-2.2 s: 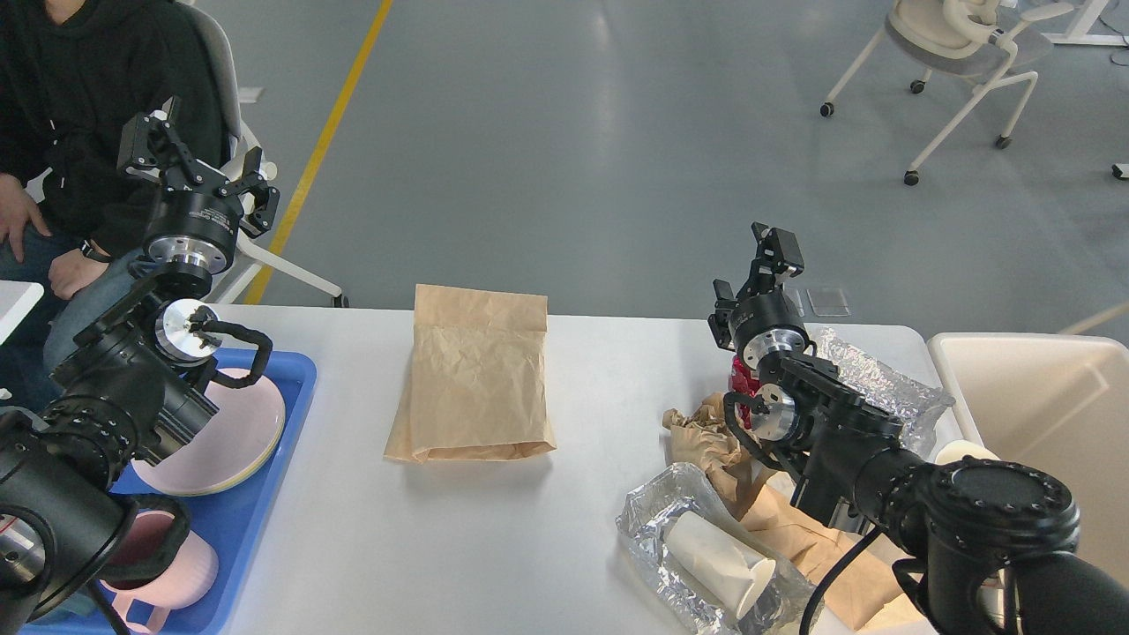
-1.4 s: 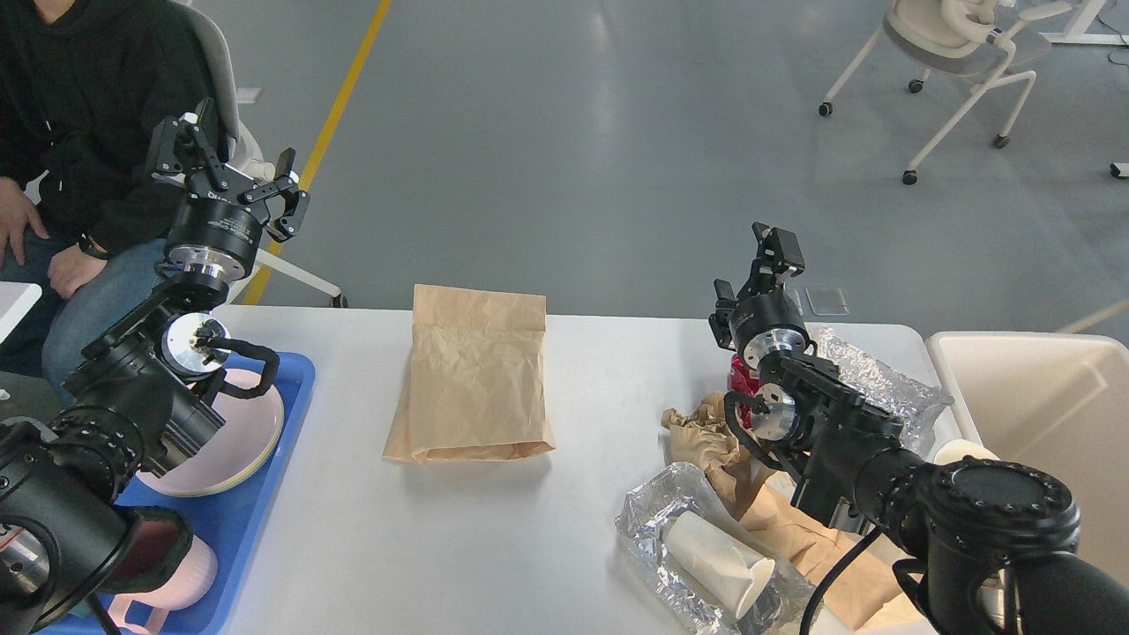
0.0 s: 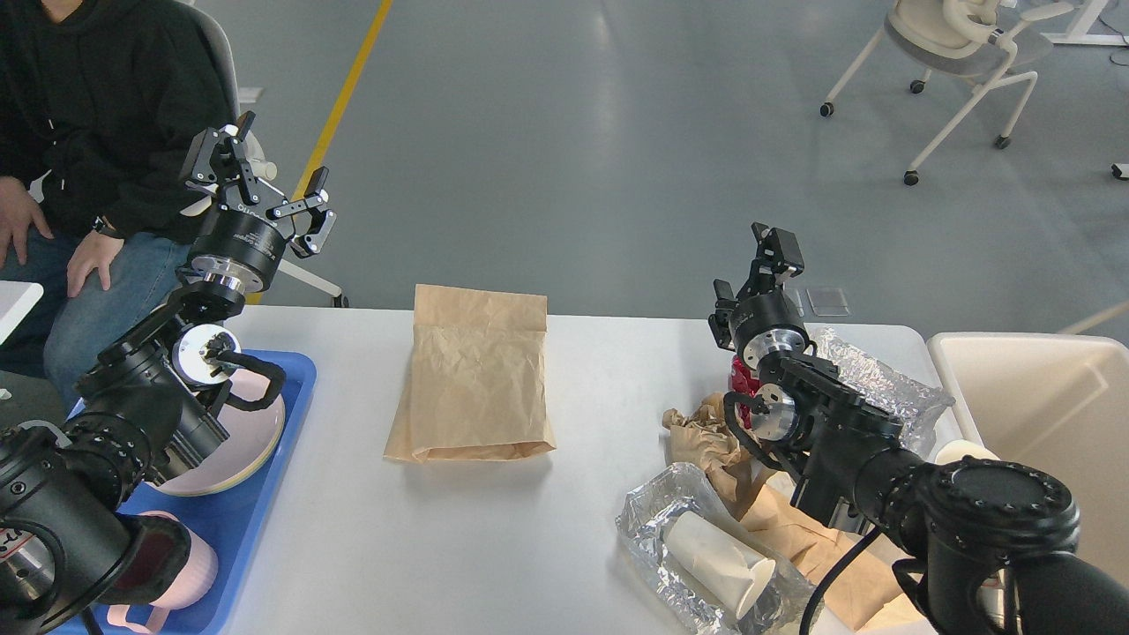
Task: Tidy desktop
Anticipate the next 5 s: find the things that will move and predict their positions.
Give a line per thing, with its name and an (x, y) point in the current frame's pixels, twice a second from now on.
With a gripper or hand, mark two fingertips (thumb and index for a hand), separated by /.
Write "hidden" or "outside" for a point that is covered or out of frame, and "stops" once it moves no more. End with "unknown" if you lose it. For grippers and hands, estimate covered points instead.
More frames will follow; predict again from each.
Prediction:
hand on the right: (71, 270)/(72, 295) (71, 270)/(74, 295) outside outside outside outside (70, 263)/(73, 285) (53, 233)/(61, 251) (30, 63)/(15, 51) (16, 105)/(3, 90) (9, 106)/(1, 85)
robot's left gripper: (267, 120)/(327, 173) (363, 203)/(358, 267) (355, 274)/(313, 328) (296, 287)/(219, 306) (266, 339)/(181, 327) (349, 365)/(274, 360) (388, 387)/(318, 389) (401, 370)/(341, 373) (362, 403)/(362, 403) (382, 338)/(309, 342) (360, 274)/(300, 314)

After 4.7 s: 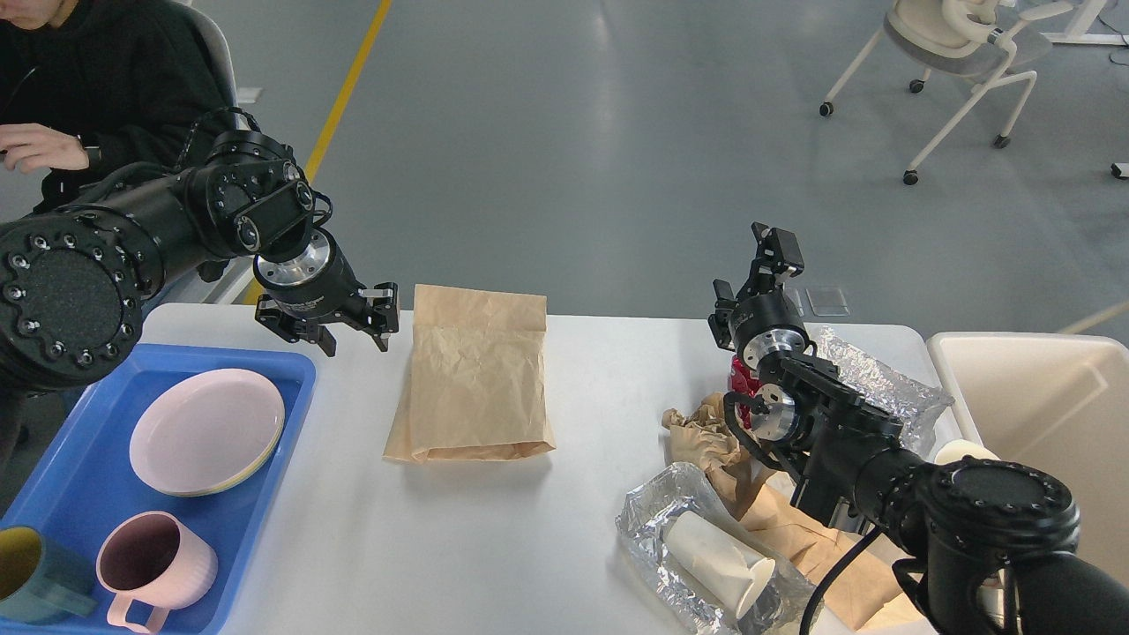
hand on the right: (7, 155)/(0, 136) (11, 70)/(2, 49) (14, 39)/(3, 16) (15, 42)/(3, 18) (15, 42)/(3, 17) (14, 40)/(3, 15) (12, 39)/(3, 14) (9, 34)/(2, 14) outside (5, 74)/(0, 55) (60, 155)/(63, 152)
robot's left gripper: (390, 332)/(317, 339) (344, 236)/(317, 301) (278, 190)/(309, 263) (194, 192)/(251, 248) (190, 166)/(252, 223) (184, 162)/(248, 218) (180, 159)/(245, 215) (174, 162)/(241, 217) (204, 198)/(265, 250) (256, 245)/(311, 295) (267, 256)/(318, 306)

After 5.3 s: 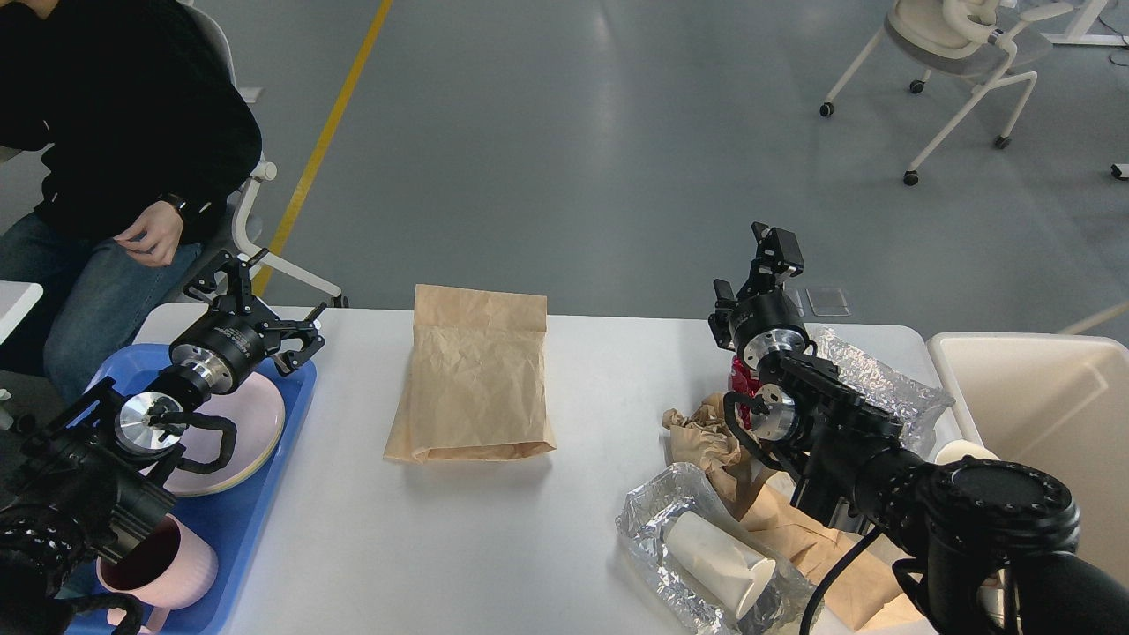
hand on the right: (116, 238)/(129, 252) (129, 245)/(138, 258) (137, 238)/(142, 250) (130, 238)/(138, 250) (123, 240)/(132, 251) (122, 246)/(131, 257) (121, 252)/(131, 261) (125, 253)/(134, 264) (127, 256)/(133, 272) (98, 170)/(86, 167) (56, 48)/(21, 9)
robot's left gripper: (272, 257)/(323, 307) (264, 268)/(326, 310) (229, 266)/(299, 300) stops
robot's right gripper: (753, 222)/(719, 274) (754, 222)/(719, 274) (754, 222)/(720, 274) (754, 222)/(720, 274) (754, 222)/(719, 274) (754, 222)/(720, 274) (786, 147)/(747, 203) (822, 70)/(777, 132) (681, 47)/(676, 117) (573, 243)/(638, 268) (562, 358)/(642, 353)

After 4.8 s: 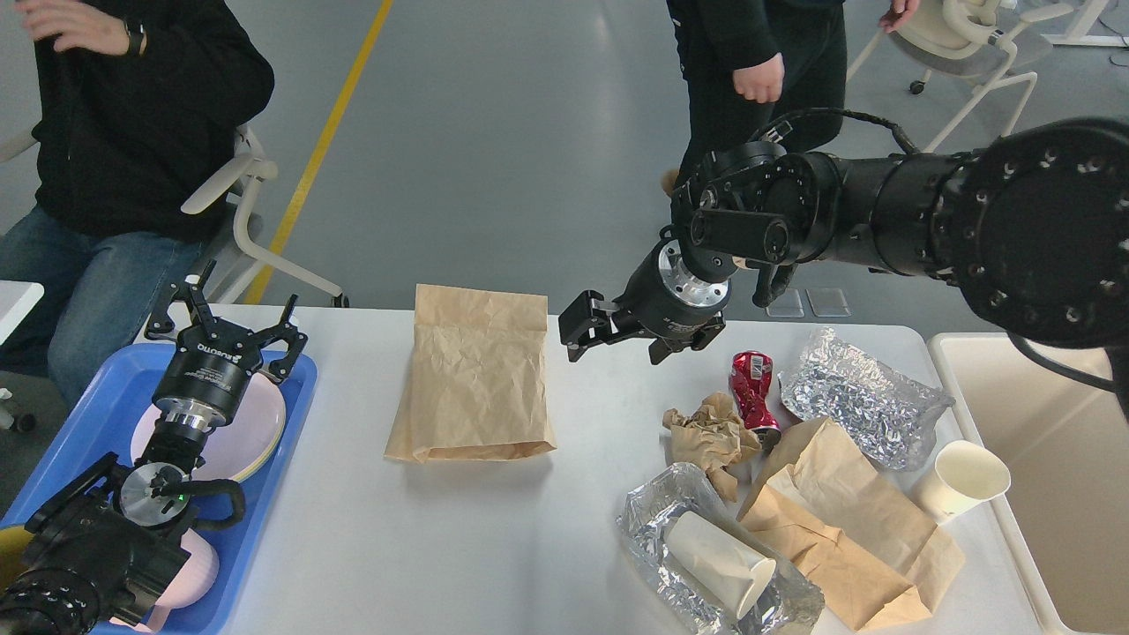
robot's right gripper: (572, 354)/(647, 355) (537, 316)/(616, 311) (494, 281)/(565, 292) (581, 253)/(645, 272) (618, 195)/(679, 222) (620, 248)/(677, 276) (610, 344)/(668, 361) (587, 382)/(645, 401) (494, 401)/(546, 438) (513, 403)/(565, 436) (517, 407)/(559, 431)

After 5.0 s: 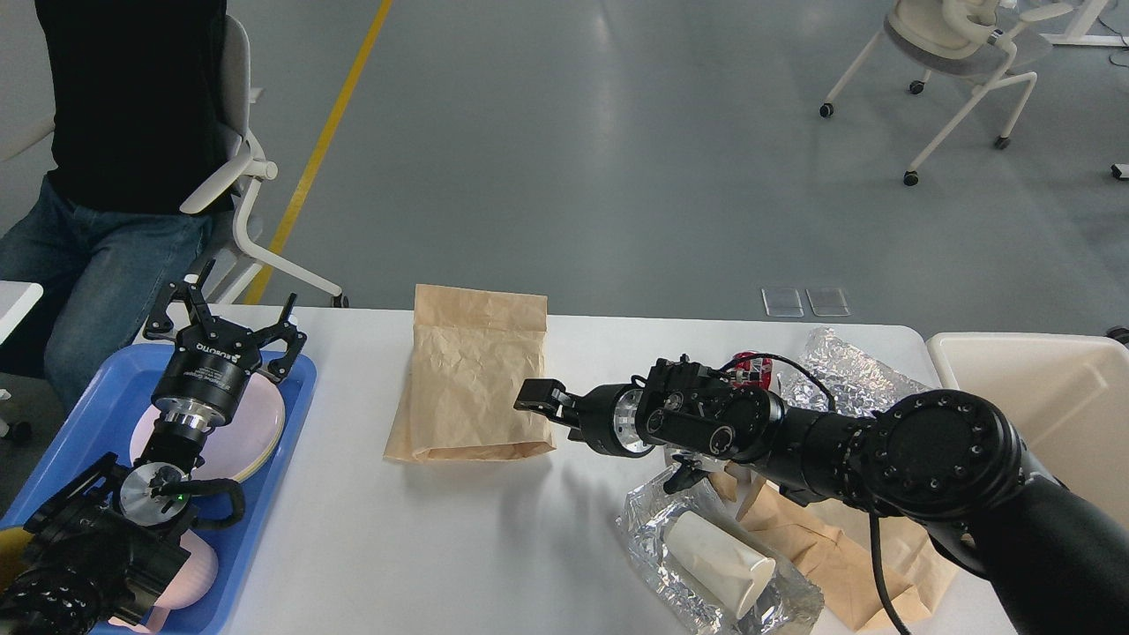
flat brown paper bag: (475, 376) (475, 376) (473, 376) (471, 372) (479, 351) (670, 194) (868, 139) (1095, 339) (1097, 447) (1071, 472) (1039, 474)
robot's right gripper: (518, 406)/(560, 430) (506, 418)/(540, 431) (523, 432)/(539, 437) (533, 436)/(533, 436) (535, 383)/(535, 383) (632, 207)/(632, 207) (858, 134)/(858, 134) outside outside (1054, 326)/(1109, 376) (741, 217)/(805, 243)

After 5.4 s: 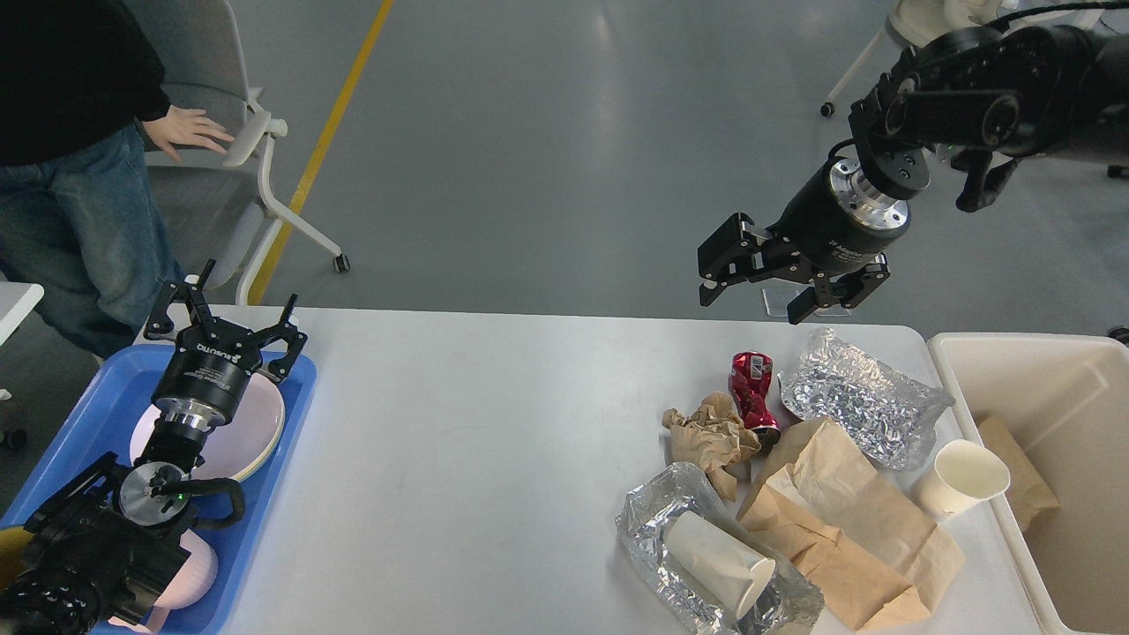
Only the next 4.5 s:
folded brown paper bag: (849, 524) (849, 524) (851, 531) (857, 544) (886, 526) (908, 415) (950, 292) (1056, 368) (1048, 525) (1054, 543)
white paper cup: (960, 480) (960, 480) (960, 480) (960, 480) (969, 468) (975, 462) stops
hand on the left: outside (46, 210)/(35, 219) (144, 125)/(141, 142) (368, 120)/(371, 140) (592, 123)/(578, 143) outside outside outside outside outside
hand on the right: (180, 159)/(226, 150) outside (526, 118)/(545, 129) outside (1083, 152)/(1103, 171) outside outside outside outside outside
robot's right gripper: (704, 307)/(787, 322) (758, 423)/(829, 442) (779, 475)/(849, 494) (808, 501)/(808, 501) (863, 481)/(863, 481) (887, 403)/(887, 403) (943, 207)/(943, 207) (1084, 328)/outside (1105, 323)/outside (923, 236)/(1001, 276)

